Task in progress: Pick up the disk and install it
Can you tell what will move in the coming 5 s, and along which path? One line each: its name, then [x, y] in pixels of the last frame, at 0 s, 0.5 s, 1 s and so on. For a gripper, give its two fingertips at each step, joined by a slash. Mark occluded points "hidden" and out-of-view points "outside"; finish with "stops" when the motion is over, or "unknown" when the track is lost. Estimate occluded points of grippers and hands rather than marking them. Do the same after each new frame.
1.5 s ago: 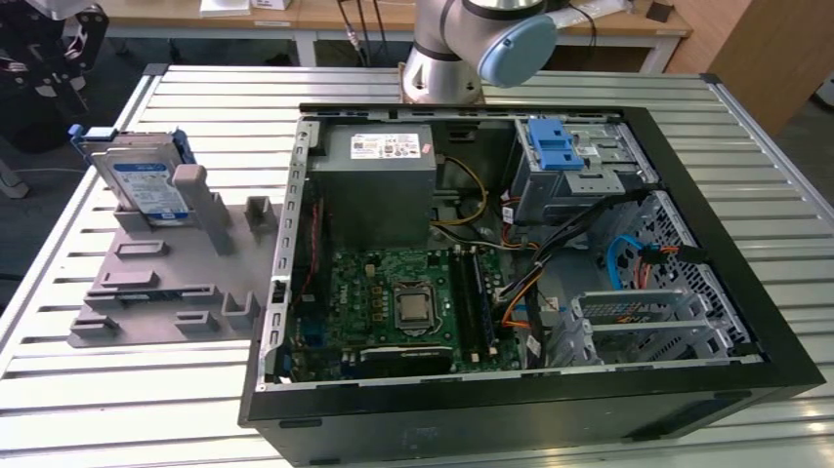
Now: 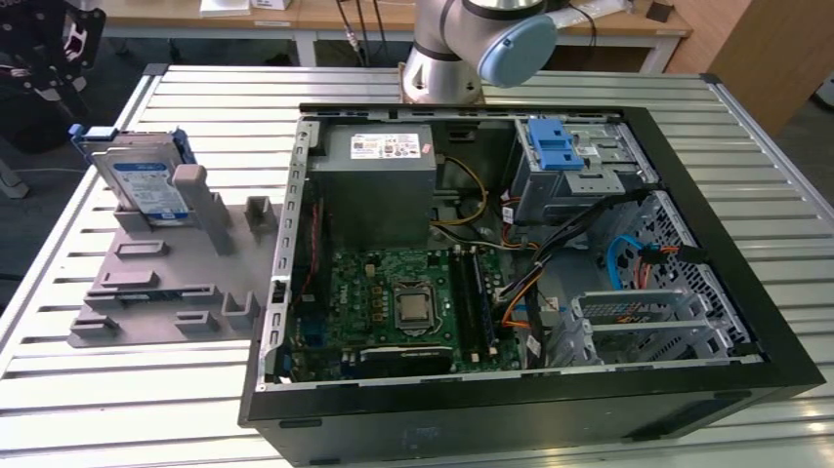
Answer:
gripper: [85, 120]/[84, 121] [85, 121]/[85, 121] [86, 122]/[86, 122] [86, 122]/[85, 123] [86, 122]/[86, 123] [87, 123]/[87, 123] [88, 124]/[87, 124] [89, 125]/[88, 125] [94, 121]/[84, 132] [100, 116]/[81, 140] [103, 115]/[78, 147]

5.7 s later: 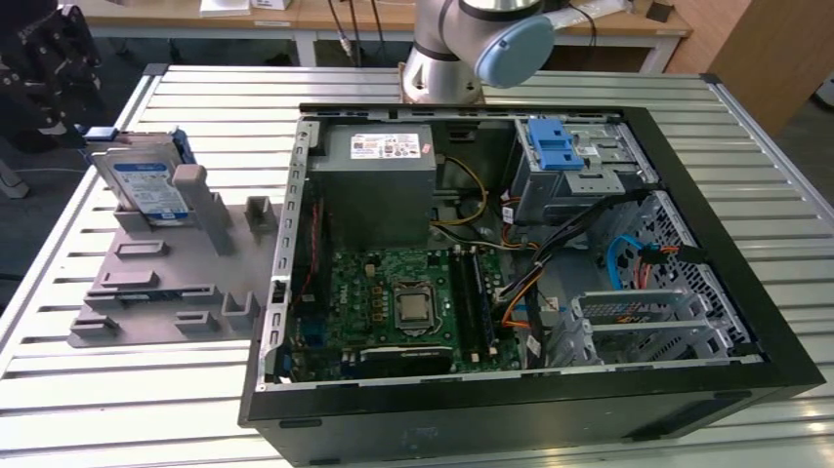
gripper: [104, 121]/[82, 153] [107, 122]/[86, 154] [111, 126]/[90, 158] [113, 129]/[93, 161] [116, 133]/[97, 165] [119, 141]/[102, 168] [121, 147]/[107, 170] [123, 148]/[109, 171] [125, 151]/[111, 175] stops

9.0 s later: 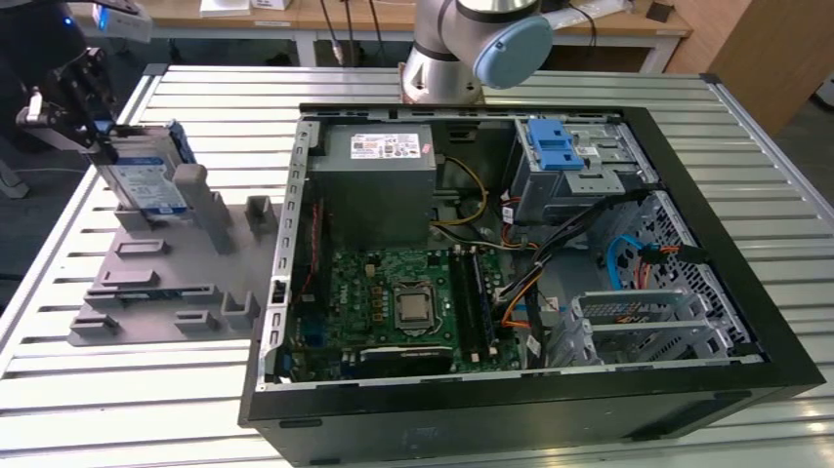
hard disk in blue caddy: [143, 172] [143, 170] [142, 169] [141, 168] [140, 167] [139, 165] [139, 164] [139, 162] [138, 160] stops
gripper: [121, 153]/[113, 169] [120, 151]/[111, 167] [119, 150]/[110, 165] [118, 149]/[109, 164] [117, 147]/[108, 163] [116, 146]/[107, 161] [115, 144]/[106, 160] [114, 143]/[105, 159] [113, 141]/[104, 156] [111, 138]/[102, 153] [109, 135]/[100, 151]

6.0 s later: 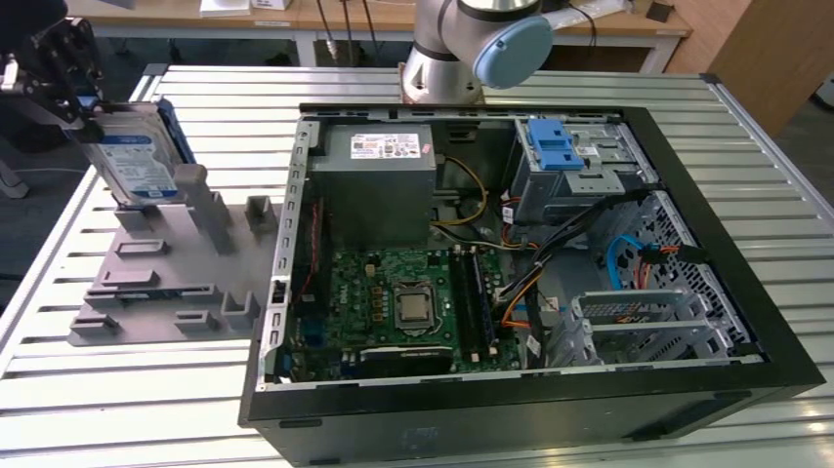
hard disk in blue caddy: [133, 152] [133, 151] [132, 150] [131, 149] [130, 147] [129, 146] [128, 144] [126, 140] [124, 137] [122, 133] [121, 131]
gripper: [107, 132]/[98, 147] [106, 131]/[97, 146] [105, 129]/[96, 145] [104, 128]/[95, 144] [103, 126]/[94, 142] [102, 125]/[93, 140] [101, 123]/[91, 138] [98, 119]/[89, 134] [96, 114]/[86, 130] [94, 111]/[83, 127] [91, 108]/[81, 123]

